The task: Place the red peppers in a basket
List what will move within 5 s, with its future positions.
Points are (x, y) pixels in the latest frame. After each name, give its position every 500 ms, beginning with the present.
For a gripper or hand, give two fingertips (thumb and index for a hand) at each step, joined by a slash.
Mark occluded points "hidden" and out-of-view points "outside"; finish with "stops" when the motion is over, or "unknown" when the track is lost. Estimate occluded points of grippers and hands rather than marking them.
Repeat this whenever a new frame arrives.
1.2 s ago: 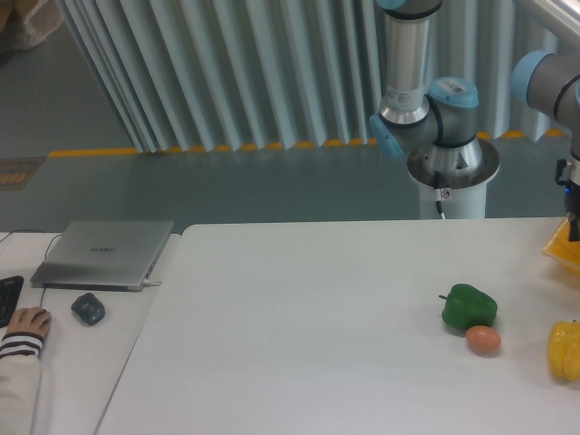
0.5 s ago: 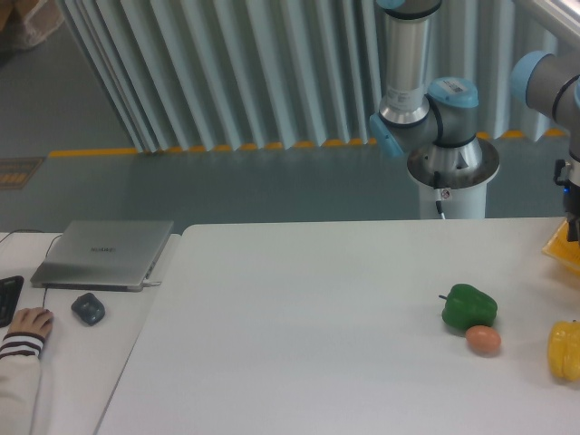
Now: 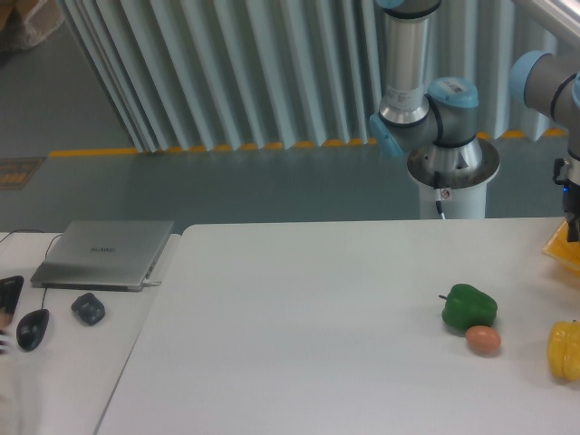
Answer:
human hand: (1, 299)/(11, 284) outside (1, 314)/(11, 305) (5, 315)/(16, 307) (11, 317)/(26, 310) (15, 318)/(30, 311) (15, 318)/(31, 309) (16, 317)/(32, 308) (16, 317)/(31, 307) (14, 317)/(28, 308) (14, 317)/(26, 308)
gripper: outside/(576, 242) outside/(578, 240) outside/(576, 244) outside/(574, 248) outside outside outside outside outside outside outside

